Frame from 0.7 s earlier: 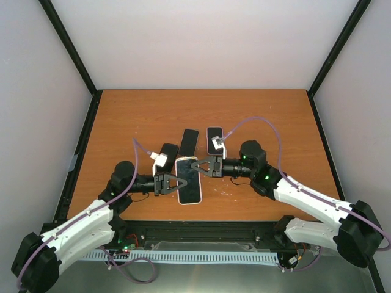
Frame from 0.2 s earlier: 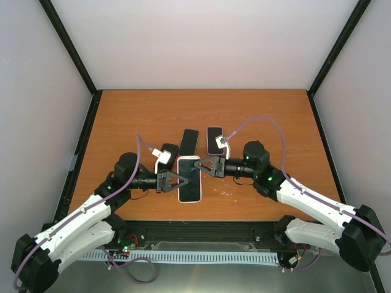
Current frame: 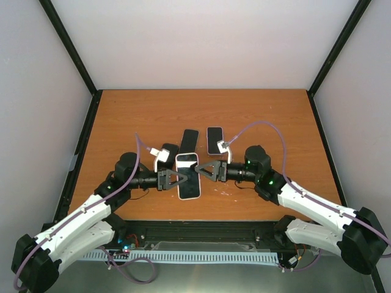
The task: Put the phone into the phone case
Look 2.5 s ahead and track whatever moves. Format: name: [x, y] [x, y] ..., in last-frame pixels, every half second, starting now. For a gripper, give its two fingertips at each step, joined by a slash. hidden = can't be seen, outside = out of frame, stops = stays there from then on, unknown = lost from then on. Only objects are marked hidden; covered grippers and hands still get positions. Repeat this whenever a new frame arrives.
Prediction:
phone in pale pink case: [188, 176] [187, 168] [188, 167] [214, 151] [242, 151] [244, 153]
robot's left gripper: [186, 177]/[187, 177] [186, 169]/[187, 169] [186, 168]/[188, 168] [174, 170]/[187, 167] [168, 174]/[183, 170] [160, 172]/[176, 166]
robot's right gripper: [196, 168]/[200, 168] [198, 181]/[199, 182] [200, 182]/[200, 182] [216, 169]/[217, 169] [247, 160]/[247, 160] [245, 159]/[257, 167]

